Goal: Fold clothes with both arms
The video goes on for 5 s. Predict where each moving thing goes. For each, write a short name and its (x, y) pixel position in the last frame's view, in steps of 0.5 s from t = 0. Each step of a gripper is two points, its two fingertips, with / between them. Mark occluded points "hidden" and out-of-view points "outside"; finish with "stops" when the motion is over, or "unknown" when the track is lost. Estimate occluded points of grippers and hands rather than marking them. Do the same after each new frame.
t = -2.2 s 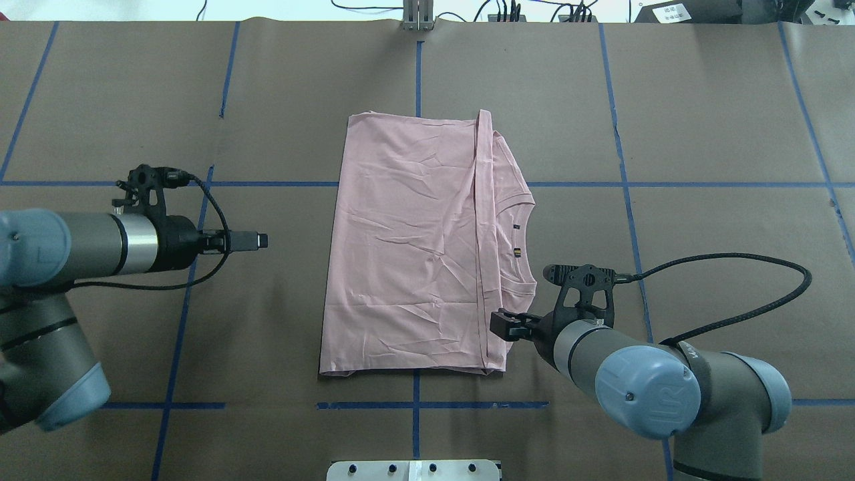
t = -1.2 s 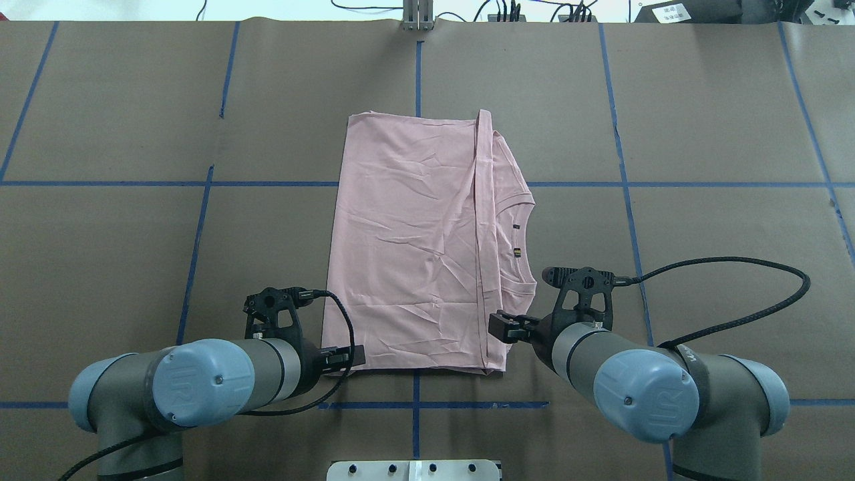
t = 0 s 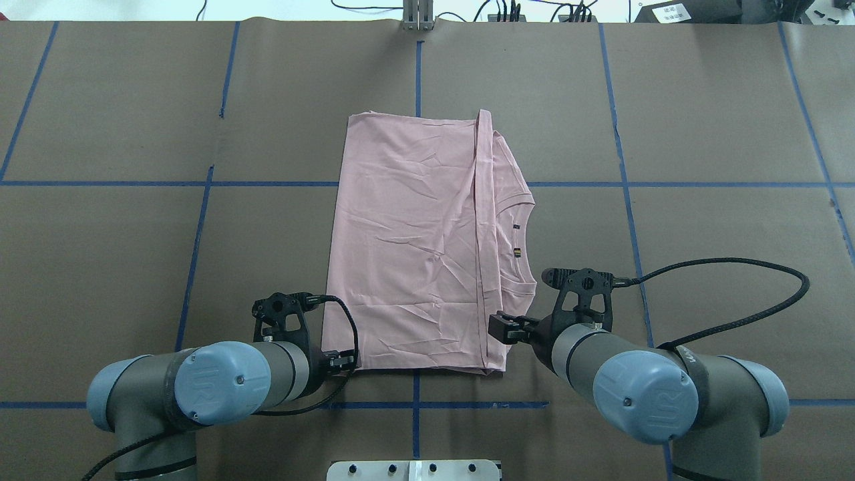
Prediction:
robot's left gripper: (319, 363)/(353, 358) (321, 369)/(354, 364) (322, 370)/(351, 365) (337, 368)/(338, 367) stops
robot's right gripper: (500, 316)/(552, 320) (500, 317)/(552, 320) (500, 318)/(552, 321) (499, 320)/(550, 323) (484, 341)/(531, 352) (466, 358)/(501, 375) (475, 356)/(504, 371) (477, 358)/(507, 374) (478, 360)/(505, 373) (478, 359)/(503, 373) (482, 354)/(502, 365)

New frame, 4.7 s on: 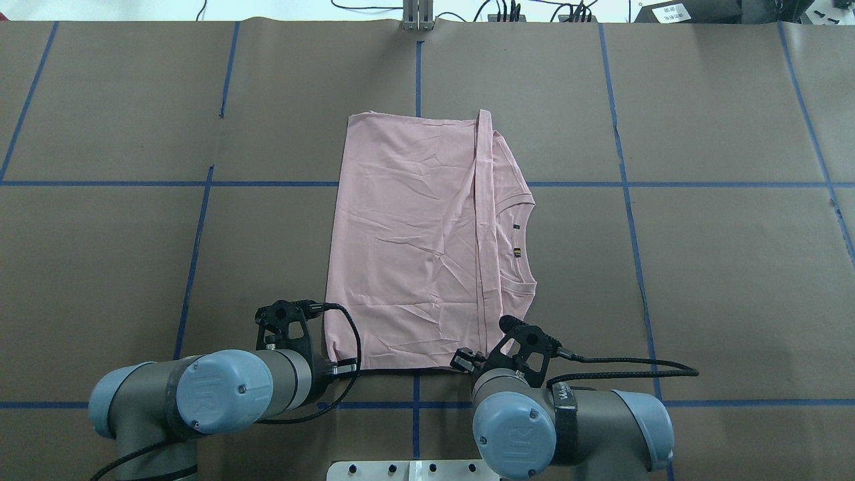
pink shirt: (423, 246) (423, 246) (424, 246) (426, 250) (420, 275) (412, 308) (405, 296) (402, 270) (403, 259) stops
robot's left gripper: (339, 367)/(340, 367) (339, 367)/(340, 367) (339, 367)/(340, 367) (345, 365)/(346, 365) (330, 379)/(331, 379) (315, 374)/(317, 374) (332, 253)/(333, 253) (332, 188)/(333, 188) (310, 175)/(335, 176) (296, 166)/(343, 168) (258, 157)/(307, 163)
robot's right gripper: (478, 358)/(503, 371) (484, 355)/(500, 363) (491, 358)/(493, 359) (492, 355)/(494, 356) (505, 362)/(507, 363) (516, 382)/(518, 383) (487, 288)/(489, 289) (464, 191)/(466, 192) (455, 171)/(477, 178) (443, 161)/(488, 175) (464, 159)/(512, 169)

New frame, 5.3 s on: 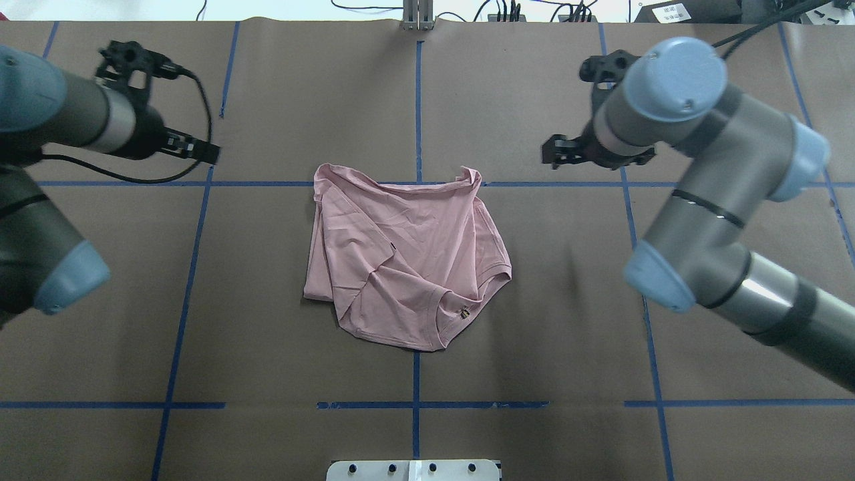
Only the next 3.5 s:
robot's left gripper: (166, 139)/(216, 155) outside outside outside outside outside stops
robot's right gripper: (555, 164)/(608, 165) (748, 176)/(806, 167) outside outside outside outside stops

